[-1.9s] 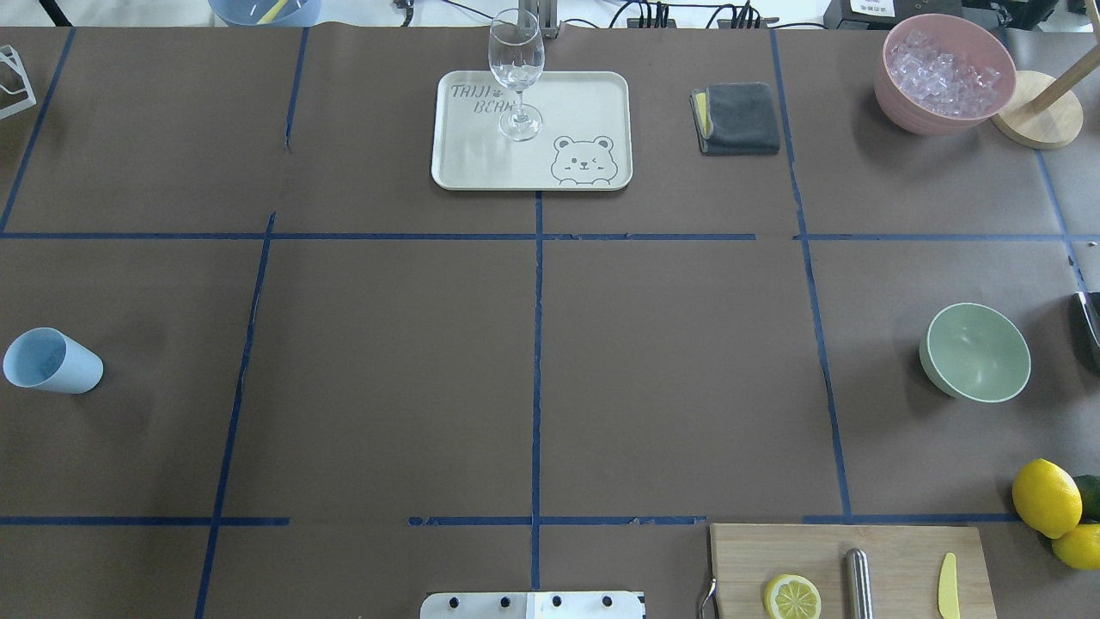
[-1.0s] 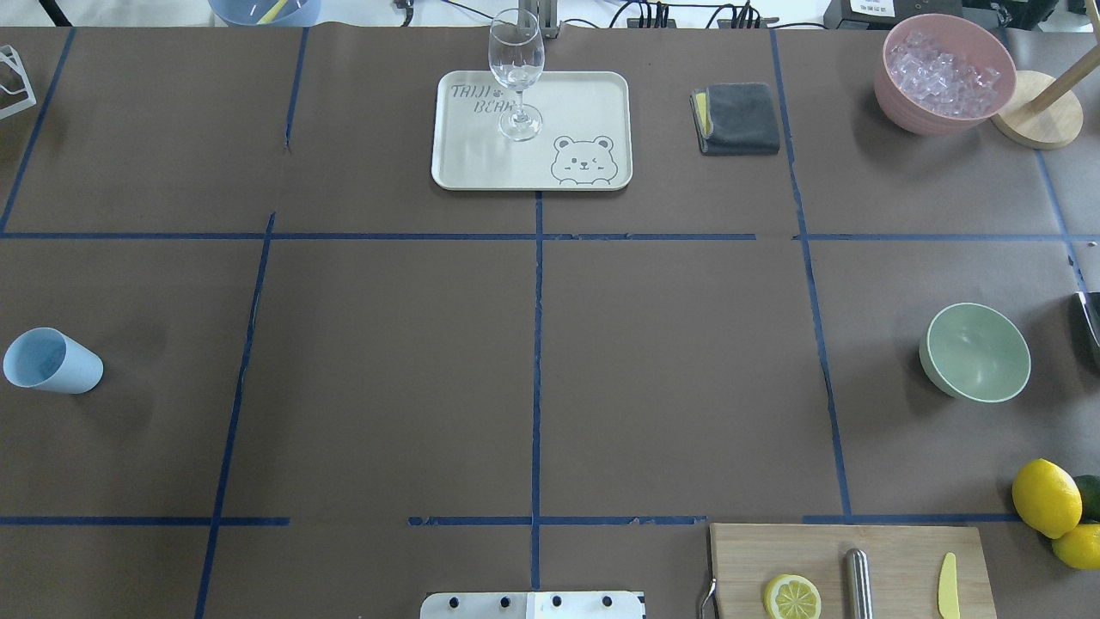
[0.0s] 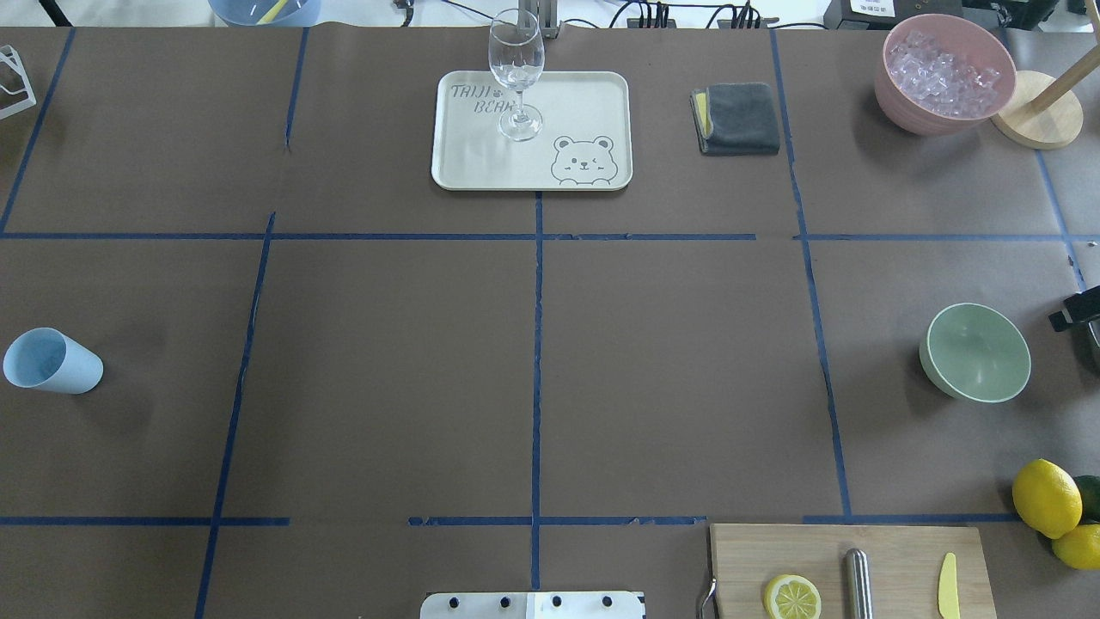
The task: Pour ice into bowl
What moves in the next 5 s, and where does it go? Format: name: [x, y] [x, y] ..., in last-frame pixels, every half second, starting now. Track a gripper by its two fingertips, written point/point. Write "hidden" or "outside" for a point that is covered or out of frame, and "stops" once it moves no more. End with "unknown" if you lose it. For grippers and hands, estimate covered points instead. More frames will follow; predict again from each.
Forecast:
green bowl: [974, 352] [974, 352] [974, 352] [969, 352] [955, 345] [857, 307] [685, 294] [584, 305] [484, 316] [430, 323] [434, 325]
robot's right gripper: [1058, 324]/outside [1001, 338]/[1060, 339] [974, 348]/[1024, 354] [983, 355]/[994, 356] [968, 348]/[972, 349] [859, 317]/[862, 319] [694, 319]/[697, 321] [542, 351]/[546, 353] [477, 345]/[481, 347] [469, 347]/[472, 349] [452, 333]/[475, 348]

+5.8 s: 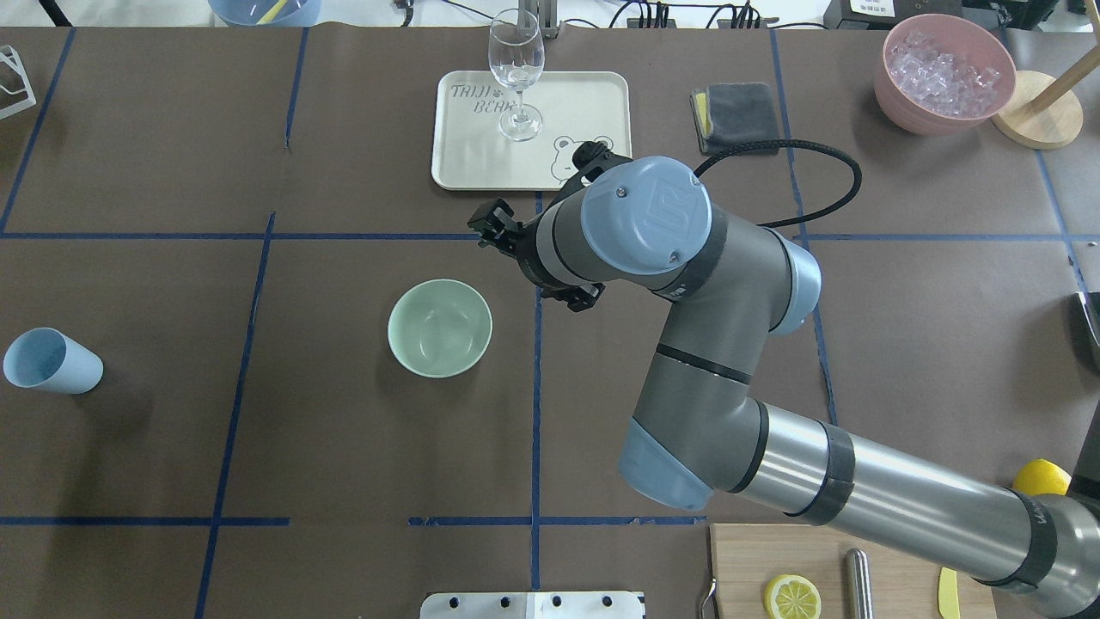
light blue cup: [52, 361] [52, 361] [52, 361] [52, 361] [52, 361] [51, 358] [50, 353] [49, 351] [50, 351] [37, 341] [83, 324]
robot's left gripper: outside outside/[23, 378] outside/[61, 398] [3, 392]/[69, 391] [16, 386]/[82, 385] [11, 376]/[77, 375] [18, 359]/[84, 355] [17, 349]/[83, 344] [33, 346]/[96, 341] [29, 335]/[79, 332] [71, 298]/[128, 309]
robot's right gripper: [482, 242]/[539, 288] [497, 237]/[555, 282] [503, 229]/[560, 274] [507, 230]/[564, 275] [513, 234]/[570, 278] [519, 239]/[576, 282] [527, 244]/[583, 286] [533, 247]/[589, 289] [540, 251]/[596, 293] [541, 252]/[597, 293] [550, 254]/[607, 294]

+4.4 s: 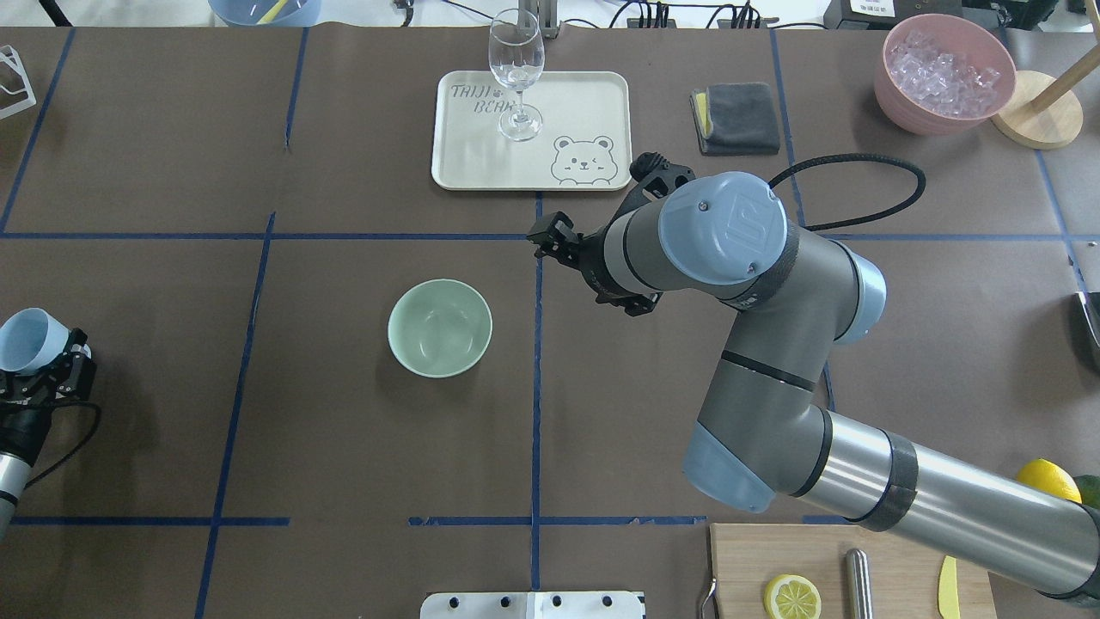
light blue cup: [36, 342] [63, 330] [188, 301] [305, 324] [365, 326] [367, 314] [371, 300] [373, 288] [359, 293] [332, 299] [241, 306]
clear ice cubes: hidden hidden [188, 307] [302, 326] hidden hidden hidden [445, 334] stops
robot's left gripper: [29, 337]/[79, 333] [56, 305]/[112, 314] [176, 273]/[232, 296] [287, 292]/[329, 323] [358, 295]/[380, 328] [373, 279]/[374, 311] [394, 266]/[375, 295] [392, 265]/[368, 292] [375, 256]/[366, 289] [310, 277]/[338, 312] [234, 304]/[284, 322]
robot's right gripper: [541, 252]/[597, 293] [544, 252]/[601, 293] [602, 262]/[660, 298] [625, 267]/[682, 302] stops

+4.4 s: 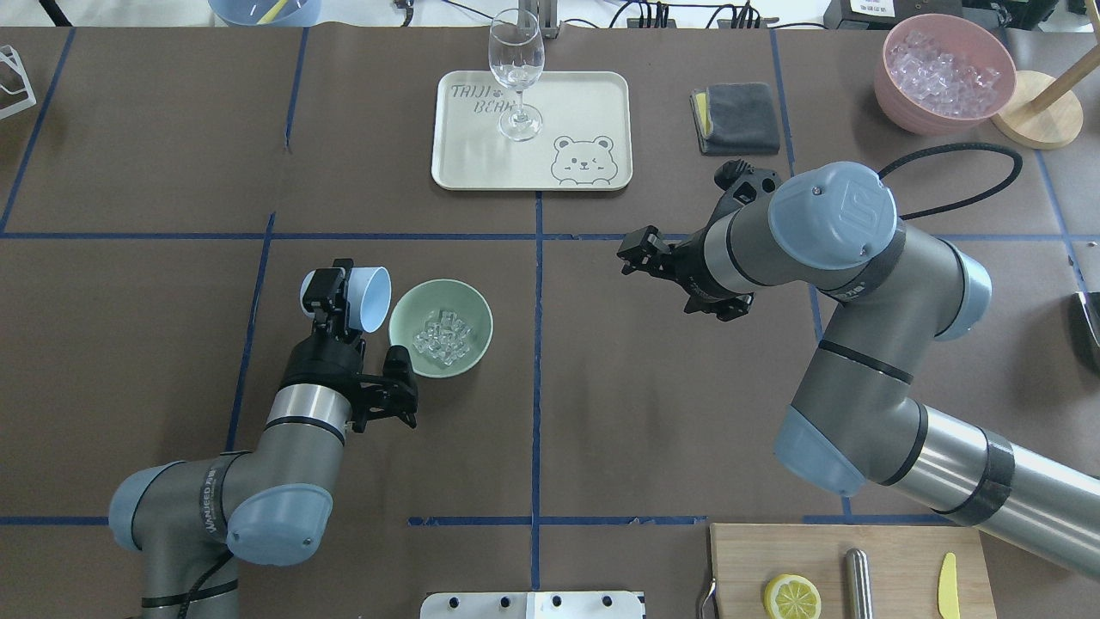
light blue cup: [347, 297] [256, 304] [165, 311] [125, 315] [99, 319] [74, 322] [70, 328] stops
robot's left gripper: [323, 274]/[345, 309] [246, 301]/[295, 321] [157, 315]/[211, 320] [61, 305]/[112, 304] [51, 309]/[101, 308] [66, 315]/[115, 315] [54, 321]/[113, 322] [41, 347]/[107, 352] [25, 389]/[87, 410] outside/[41, 438] outside
robot's right gripper: [628, 269]/[685, 304] [629, 264]/[686, 300] [629, 262]/[686, 297] [626, 269]/[682, 304] [618, 277]/[675, 311] [613, 278]/[671, 312] [612, 279]/[669, 313] [605, 287]/[661, 322] [591, 300]/[647, 335] [545, 297]/[602, 333] [476, 298]/[533, 332]

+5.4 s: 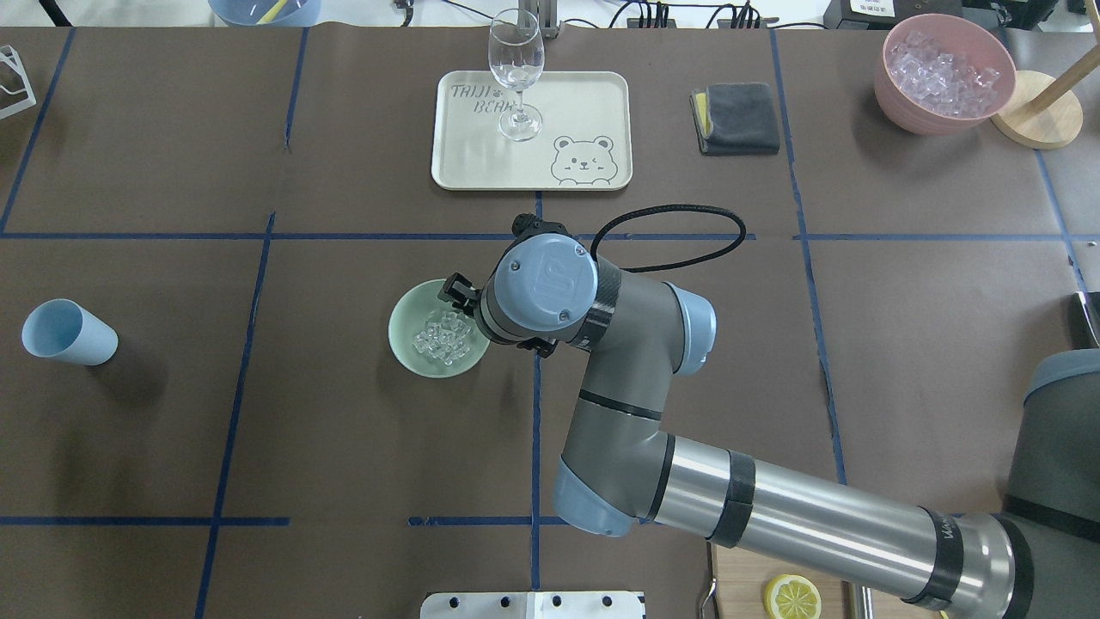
green bowl: [440, 328] [479, 321] [518, 313] [557, 305] [756, 325] [884, 337] [902, 335] [920, 332] stops
clear ice cubes: [443, 337] [480, 331] [517, 326] [554, 320] [744, 341] [865, 351] [883, 348] [901, 344] stops
robot's right gripper: [461, 318]/[517, 347] [482, 349]/[499, 355] [486, 341]/[490, 343] [585, 326]/[589, 327] [790, 334]/[795, 335] [907, 347]/[910, 348] [952, 336]/[955, 337] [949, 341]/[953, 342] [934, 345]/[954, 350] [952, 312]/[1003, 326] [1045, 280]/[1094, 297]

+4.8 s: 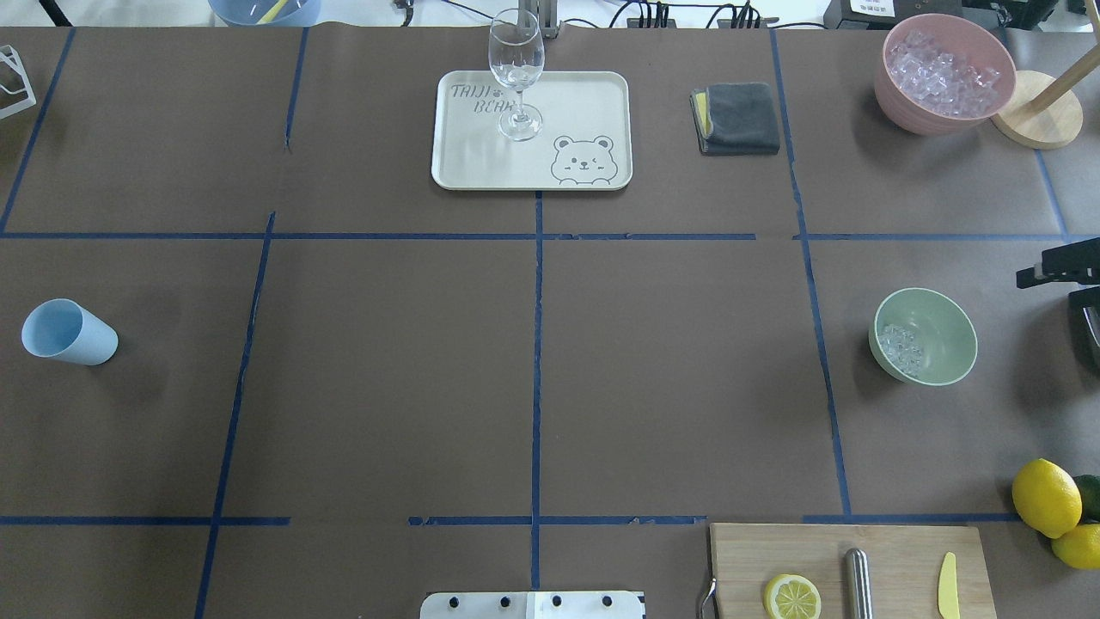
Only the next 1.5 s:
robot's right gripper: [1012, 283]/[1061, 302] outside outside outside

